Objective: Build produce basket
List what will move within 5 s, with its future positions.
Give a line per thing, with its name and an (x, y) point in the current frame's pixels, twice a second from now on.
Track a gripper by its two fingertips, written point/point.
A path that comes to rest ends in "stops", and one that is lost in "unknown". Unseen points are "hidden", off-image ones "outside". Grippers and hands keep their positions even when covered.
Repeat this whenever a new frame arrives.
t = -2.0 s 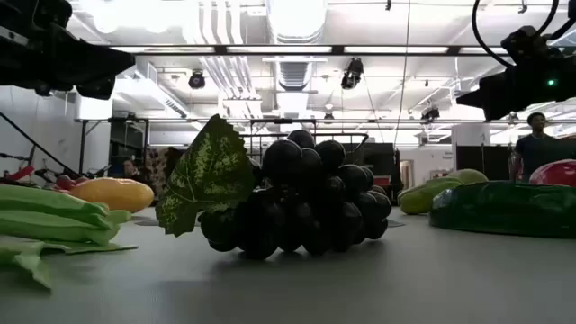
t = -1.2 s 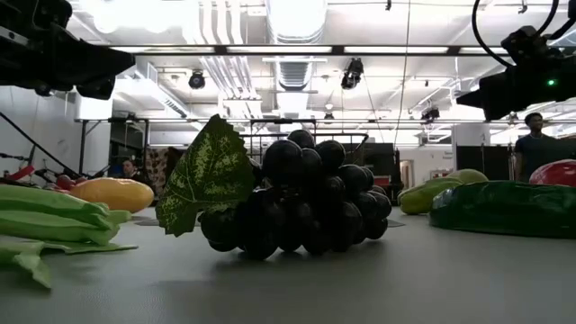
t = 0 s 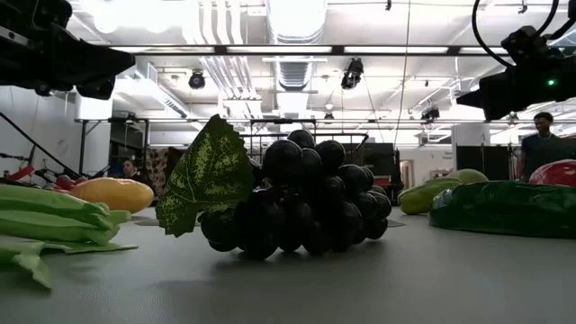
red chili pepper: hidden hidden hidden hidden hidden hidden hidden hidden hidden (153, 117) (206, 108)
robot's left gripper: (132, 72)/(132, 72) (132, 72)/(132, 72) (134, 36)/(134, 35) outside outside (190, 15)/(190, 14) (85, 109)/(84, 108) (36, 177)/(16, 171) (31, 220)/outside (74, 178)/(64, 177) (245, 63)/(251, 61)
robot's right gripper: (457, 107)/(457, 107) (457, 107)/(457, 107) (448, 103)/(448, 103) (447, 101)/(447, 101) (448, 39)/(448, 39) (448, 1)/(448, 1) (425, 37)/(425, 37) (424, 41)/(424, 41) (422, 47)/(422, 47) (421, 57)/(421, 57) (420, 64)/(420, 64)

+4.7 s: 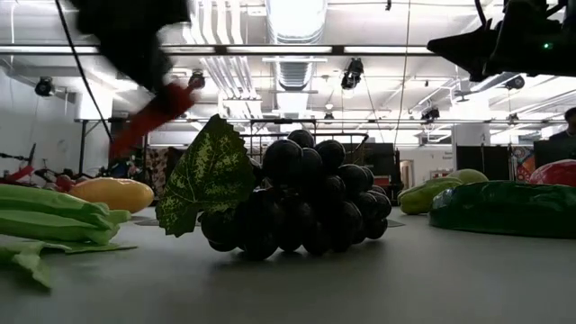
red chili pepper: (153, 117) (241, 102) hidden hidden hidden hidden hidden hidden hidden hidden hidden
robot's left gripper: (184, 110)/(182, 110) (254, 78)/(261, 76) (309, 107)/(316, 105) (301, 143)/(308, 143) (295, 149)/(302, 148) (290, 151)/(299, 150) (286, 151)/(299, 150) (285, 149)/(302, 147) (288, 121)/(304, 116) (313, 76)/(328, 64) (343, 32)/(357, 11)
robot's right gripper: (420, 62)/(420, 62) (420, 69)/(420, 69) (420, 83)/(420, 83) (420, 90)/(420, 90) (420, 91)/(420, 91) (420, 91)/(420, 91) (420, 91)/(420, 91) (420, 91)/(420, 91) (420, 91)/(420, 91) (420, 89)/(420, 89) (420, 86)/(420, 86)

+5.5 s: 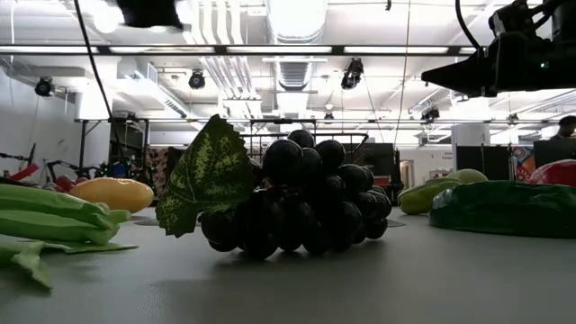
green and white celery stalk: (43, 225) (43, 225) (43, 225) (43, 225) (44, 222) (59, 170) (97, 75) (139, 44) (182, 54) (225, 63) (228, 64)
robot's left gripper: (178, 28)/outside outside outside outside outside outside (101, 49)/(100, 47) (176, 17)/(176, 16) (232, 40)/(233, 39) (230, 55)/(231, 54) (232, 60)/(233, 59)
robot's right gripper: (420, 86)/(420, 86) (420, 92)/(420, 92) (421, 99)/(421, 99) (422, 103)/(422, 103) (422, 104)/(422, 104) (422, 102)/(422, 102) (414, 57)/(414, 57) (403, 18)/(403, 19) (340, 28)/(341, 32) (327, 53)/(329, 56) (312, 60)/(315, 65)

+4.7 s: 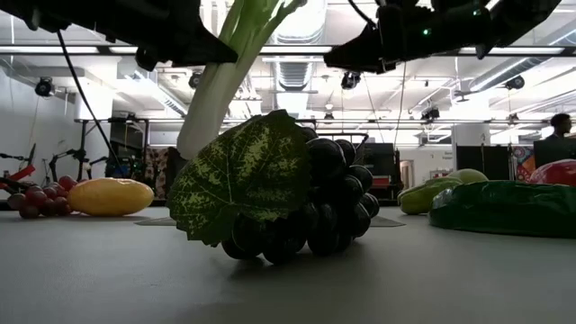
green and white celery stalk: (227, 63) (229, 64) (230, 65) (232, 64) (236, 62) (266, 42) (299, 88) (295, 127) (287, 143) (269, 158) (262, 155)
robot's left gripper: (231, 58)/(232, 58) (233, 59)/(234, 59) (236, 56)/(237, 55) (236, 56)/(237, 55) (234, 58)/(241, 54) (224, 41)/(236, 40) (216, 28)/(228, 26) stops
robot's right gripper: (324, 61)/(326, 64) (305, 54)/(308, 62) (258, 17)/(262, 34) (230, 16)/(233, 23) (235, 22)/(236, 23) (258, 1)/(259, 1) (291, 52)/(291, 52) (282, 117)/(283, 117) (276, 121)/(282, 124) (272, 110)/(282, 114) (292, 79)/(300, 83)

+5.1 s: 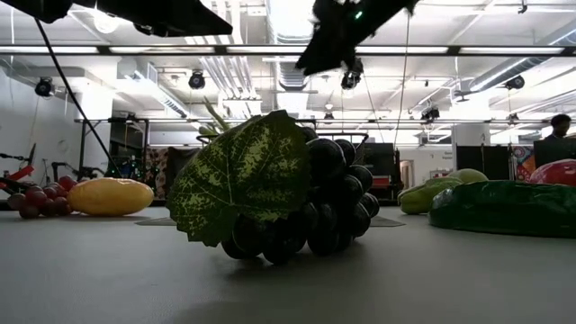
yellow potato: (111, 196) (111, 196) (111, 196) (111, 196) (111, 196) (111, 196) (111, 196) (111, 197) (111, 195) (144, 171) (213, 110)
robot's left gripper: (218, 30)/(229, 30) (219, 35)/(231, 32) (229, 64)/(242, 59) (243, 63)/(252, 49) (227, 88)/(235, 75) (130, 131)/(130, 132) (116, 155)/(105, 169) (117, 174)/(105, 188) (109, 188)/(95, 204) (137, 169)/(134, 177) (240, 91)/(244, 86)
robot's right gripper: (300, 66)/(306, 71) (347, 35)/(344, 44) (359, 54)/(355, 60) (365, 65)/(360, 69) (376, 80)/(370, 82) (388, 74)/(380, 79) (388, 73)/(380, 79) (388, 74)/(380, 80) (389, 78)/(381, 83) (389, 77)/(381, 83) (385, 61)/(378, 70)

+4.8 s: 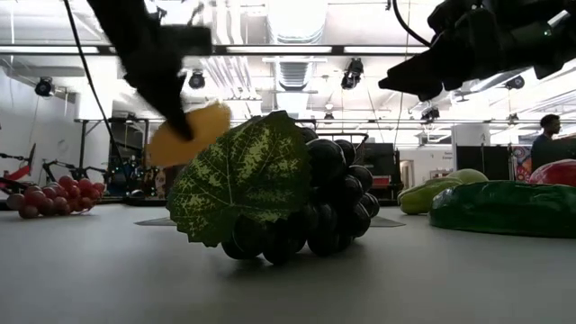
yellow potato: (188, 135) (250, 72) (286, 38) (283, 47) (277, 55) (273, 62) (271, 67) (280, 82) (308, 119) (328, 144) hidden
robot's left gripper: (188, 133)/(190, 135) (275, 48)/(282, 38) (281, 49)/(290, 42) (275, 58)/(285, 52) (265, 67)/(277, 64) (265, 71)/(278, 67) stops
robot's right gripper: (387, 72)/(380, 81) (386, 45)/(376, 54) (352, 29)/(347, 39) (335, 36)/(333, 41) (316, 14)/(316, 33) (277, 29)/(280, 49) (266, 44)/(270, 54) (270, 64)/(276, 71) (298, 86)/(308, 89) (319, 131)/(333, 135) (318, 131)/(337, 136)

